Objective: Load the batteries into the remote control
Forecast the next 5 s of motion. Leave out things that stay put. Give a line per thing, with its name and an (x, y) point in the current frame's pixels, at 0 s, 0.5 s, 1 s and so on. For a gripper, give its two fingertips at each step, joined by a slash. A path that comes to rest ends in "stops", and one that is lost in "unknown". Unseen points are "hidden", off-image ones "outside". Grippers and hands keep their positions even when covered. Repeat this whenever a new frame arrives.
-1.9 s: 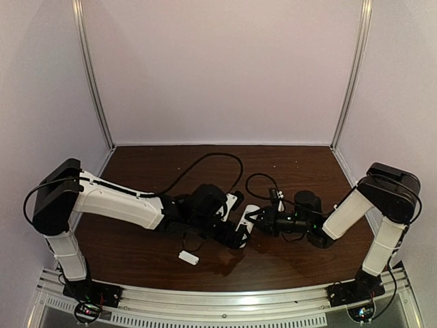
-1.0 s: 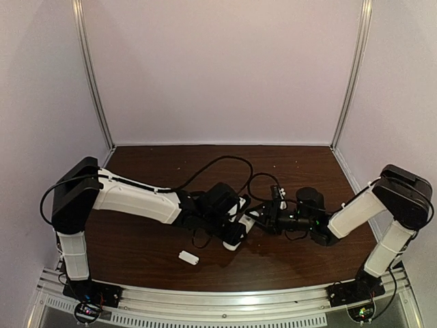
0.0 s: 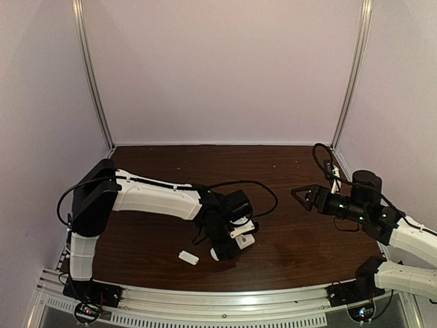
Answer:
white battery cover: (188, 258) (188, 258) (188, 258) (189, 258) (198, 251) (219, 234) (237, 226) (234, 245) (234, 257) (235, 257) (231, 252)
robot's left gripper: (224, 241)/(232, 258) (194, 238)/(202, 247) (193, 256)/(198, 261) (199, 261)/(202, 263) (202, 261)/(203, 261) (233, 221)/(233, 221) (227, 233)/(227, 233) (222, 256)/(221, 256) (218, 259)/(217, 260) (218, 256)/(217, 257) (241, 220)/(205, 245)
robot's right gripper: (292, 192)/(305, 196) (286, 203)/(297, 204) (284, 207)/(294, 207) (283, 206)/(293, 206) (283, 207)/(292, 206) (279, 203)/(282, 196) (271, 219)/(260, 200) (262, 251)/(247, 230) (248, 269)/(237, 256) (243, 266)/(240, 261) (239, 262)/(238, 260)

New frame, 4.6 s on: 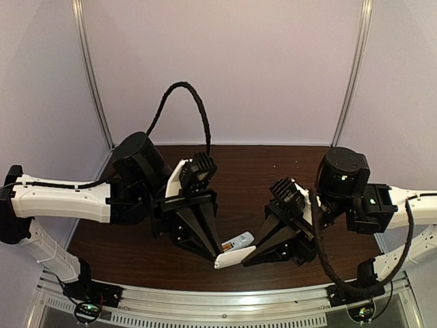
white battery cover: (235, 257) (229, 251) (230, 240) (230, 232) (230, 233) (228, 235) (224, 240) (221, 246) (223, 249) stops
robot's left gripper: (222, 255)/(214, 258) (235, 195)/(210, 224) (212, 200)/(215, 231) (220, 223)/(219, 246) (223, 225)/(222, 241) (224, 232)/(225, 241) (221, 242)/(224, 248) (218, 247)/(222, 253) (220, 247)/(224, 252) stops
robot's right gripper: (242, 265)/(240, 262) (237, 257)/(236, 255) (236, 227)/(235, 226) (232, 237)/(232, 237) (231, 240)/(231, 240) (247, 207)/(251, 208) (261, 204)/(269, 207) (265, 205)/(272, 208) stops

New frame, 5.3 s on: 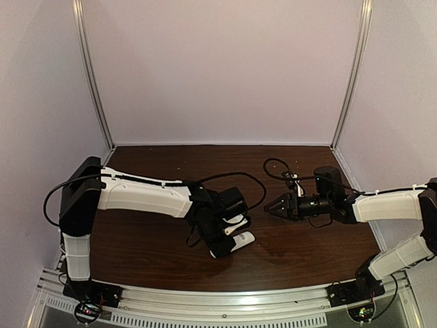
robot's left gripper: (219, 244)/(227, 255) (219, 237)/(229, 249) (202, 232)/(211, 241) (203, 236)/(213, 244) (204, 239)/(214, 246) (205, 244)/(216, 251) (211, 245)/(220, 252) (214, 246)/(222, 252) stops
robot's right gripper: (265, 208)/(271, 211) (265, 210)/(270, 212) (251, 225)/(253, 226) (227, 235)/(229, 236) (223, 245)/(225, 245) (223, 245)/(224, 245) (223, 245)/(224, 245) (225, 248)/(226, 248) (227, 251)/(228, 251) (224, 243)/(225, 243) (223, 245)/(224, 245)

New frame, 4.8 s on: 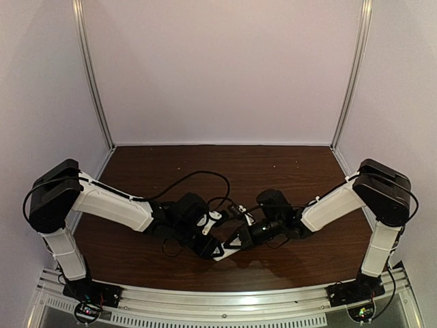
robot's left gripper: (214, 247)/(223, 254) (214, 247)/(223, 255) (208, 241)/(218, 248) (213, 241)/(222, 247) (217, 245)/(223, 249) (220, 244)/(224, 248) (218, 244)/(225, 249) (205, 245)/(214, 250) (209, 244)/(218, 248) (209, 248)/(218, 252) (210, 249)/(217, 253)

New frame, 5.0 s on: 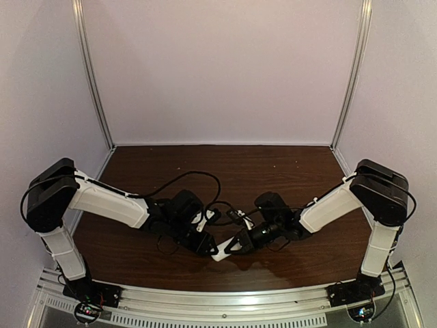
robot's left gripper: (210, 249)/(217, 253) (203, 251)/(211, 255) (208, 241)/(218, 246) (210, 245)/(219, 249) (209, 246)/(218, 251) (209, 247)/(218, 252) (204, 248)/(213, 254) (197, 239)/(211, 249) (225, 230)/(239, 244) (235, 235)/(245, 247) (238, 235)/(246, 244)
robot's right gripper: (226, 251)/(227, 251) (226, 250)/(227, 250) (226, 250)/(227, 250) (225, 250)/(226, 250) (224, 251)/(225, 251) (223, 252)/(224, 252) (223, 251)/(224, 251) (226, 243)/(229, 244) (254, 209)/(263, 211) (287, 189)/(302, 192) (287, 197)/(303, 199)

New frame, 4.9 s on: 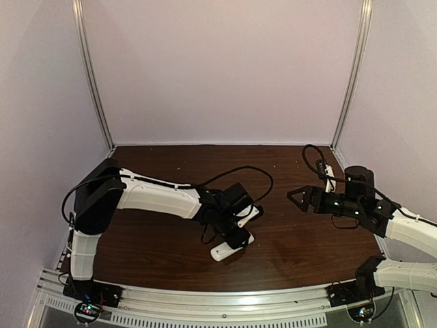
white remote control: (232, 247) (244, 199) (255, 193) (254, 195) (253, 198) (257, 205) (271, 229) (267, 236) (265, 238) stops
white battery cover: (223, 251) (235, 209) (246, 206) (246, 210) (245, 213) (249, 213) hidden hidden hidden hidden hidden
robot's left gripper: (238, 236)/(246, 245) (250, 184)/(257, 191) (260, 176)/(263, 183) (261, 177)/(263, 183) (260, 174)/(262, 183) (206, 158)/(220, 166) (184, 181)/(204, 187) (176, 193)/(196, 200) (174, 193)/(194, 200) (175, 177)/(196, 181) (170, 175)/(190, 176)
robot's right gripper: (288, 195)/(304, 197) (282, 201)/(289, 198) (264, 198)/(264, 189) (255, 197)/(253, 189) (254, 198)/(252, 192) (251, 206)/(260, 202) (265, 232)/(275, 226) (261, 239)/(271, 231) (255, 247)/(272, 231) (244, 215)/(265, 203) (289, 176)/(307, 181)

